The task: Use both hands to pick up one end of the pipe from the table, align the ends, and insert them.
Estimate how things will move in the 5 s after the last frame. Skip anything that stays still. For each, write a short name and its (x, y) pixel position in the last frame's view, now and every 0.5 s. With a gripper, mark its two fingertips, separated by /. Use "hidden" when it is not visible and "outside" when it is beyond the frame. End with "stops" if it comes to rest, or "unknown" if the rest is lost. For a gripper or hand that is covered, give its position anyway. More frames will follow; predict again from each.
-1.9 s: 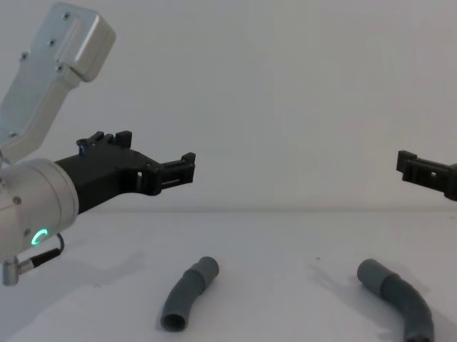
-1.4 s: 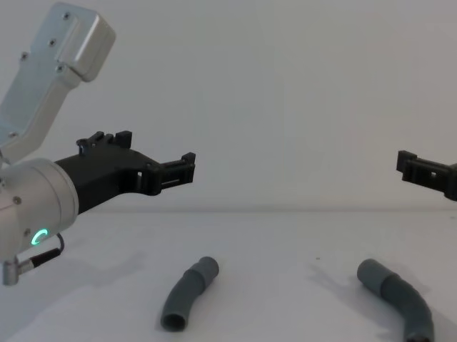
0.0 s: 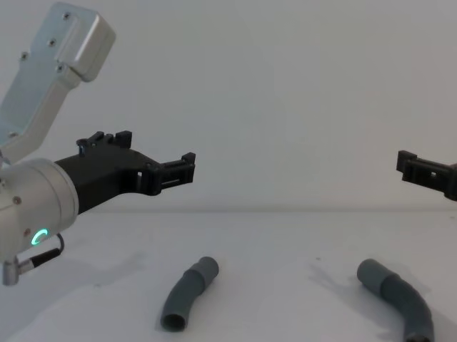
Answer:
robot's left gripper: (132, 136)/(192, 160) (132, 136)/(192, 160) (132, 136)/(192, 160) (132, 136)/(192, 160) (132, 136)/(192, 160) (132, 136)/(192, 160) (132, 136)/(192, 160) (138, 142)/(197, 164) (149, 168)/(209, 186) (153, 198)/(213, 219) (153, 227)/(213, 249)

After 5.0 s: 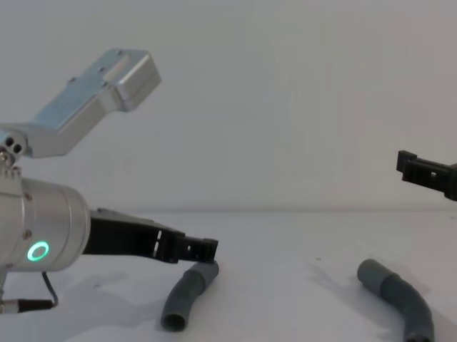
robot's left gripper: (153, 227)/(213, 249) (149, 248)/(209, 271) (155, 259)/(213, 283) (160, 268)/(218, 292) (164, 268)/(219, 290) (177, 271)/(208, 283) (182, 272)/(202, 280) stops
robot's right gripper: (403, 151)/outside (403, 151)/outside (403, 151)/outside (403, 151)/outside (403, 151)/outside (403, 151)/outside (403, 151)/outside (403, 151)/outside (392, 177)/(455, 164) (376, 224)/(433, 203) (372, 245)/(427, 224)

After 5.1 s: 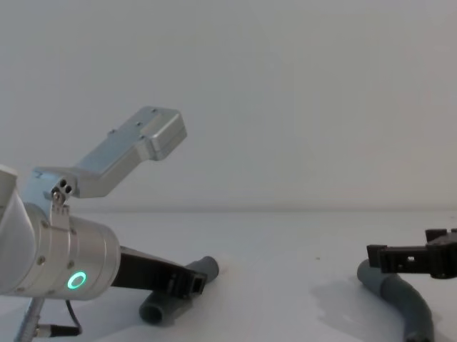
gray pipe with white connector: (182, 287) (182, 287) (182, 287) (182, 287) (182, 287) (182, 287) (182, 287) (182, 287) (187, 279) (194, 265) (202, 252)
gray corrugated pipe with socket: (401, 296) (401, 296) (401, 296) (401, 296) (401, 296) (401, 296) (406, 297) (411, 298) (414, 287) (416, 270) (418, 253)
robot's left gripper: (182, 272)/(202, 280) (182, 272)/(202, 280) (182, 272)/(202, 280) (182, 272)/(202, 280) (182, 272)/(202, 280) (182, 272)/(202, 280) (182, 272)/(202, 280) (182, 272)/(202, 280) (182, 272)/(202, 280) (186, 270)/(206, 278) (201, 243)/(219, 253)
robot's right gripper: (372, 247)/(429, 228) (373, 259)/(434, 246) (374, 275)/(436, 261) (376, 282)/(439, 269) (380, 294)/(444, 281) (383, 302)/(444, 288) (397, 300)/(431, 293) (410, 298)/(422, 295) (410, 298)/(421, 296) (410, 298)/(421, 296) (412, 261)/(423, 258)

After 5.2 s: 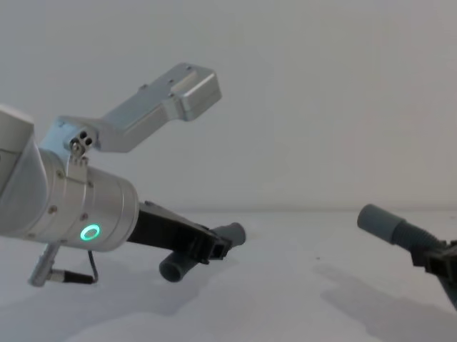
gray pipe with white connector: (205, 247) (220, 236) (235, 228) (244, 230) (252, 232) (259, 232) (258, 229) (249, 233) (253, 238) (256, 244) (268, 246)
gray corrugated pipe with socket: (418, 246) (425, 244) (431, 244) (437, 252) (443, 259) (445, 267) (441, 274) (437, 274) (435, 268) (435, 263) (435, 260)
robot's left gripper: (208, 234)/(226, 245) (225, 221)/(241, 234) (240, 213)/(254, 227) (256, 215)/(267, 230) (260, 223)/(269, 239) (268, 218)/(276, 235) (264, 217)/(271, 235) (255, 220)/(261, 238) (261, 226)/(267, 243) (262, 232)/(268, 250) (273, 234)/(278, 252)
robot's right gripper: (417, 246)/(427, 242) (430, 233)/(438, 227) (439, 256)/(444, 246) (454, 281)/(454, 268) outside outside (455, 284)/(454, 269) (449, 284)/(449, 269) (447, 279)/(447, 265) (445, 273)/(445, 259) (446, 270)/(446, 256)

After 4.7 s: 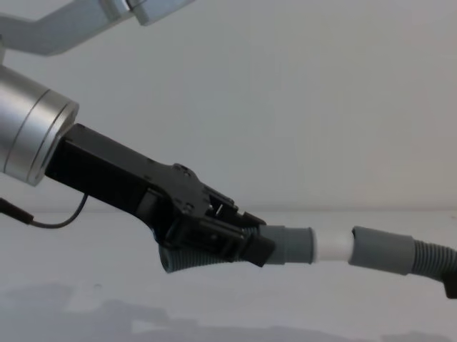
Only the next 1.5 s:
gray pipe with white connector: (257, 247) (275, 245) (284, 243) (288, 242)
robot's left gripper: (263, 235)/(269, 253) (282, 233)/(287, 251) (293, 231)/(298, 249) (297, 230)/(302, 248)

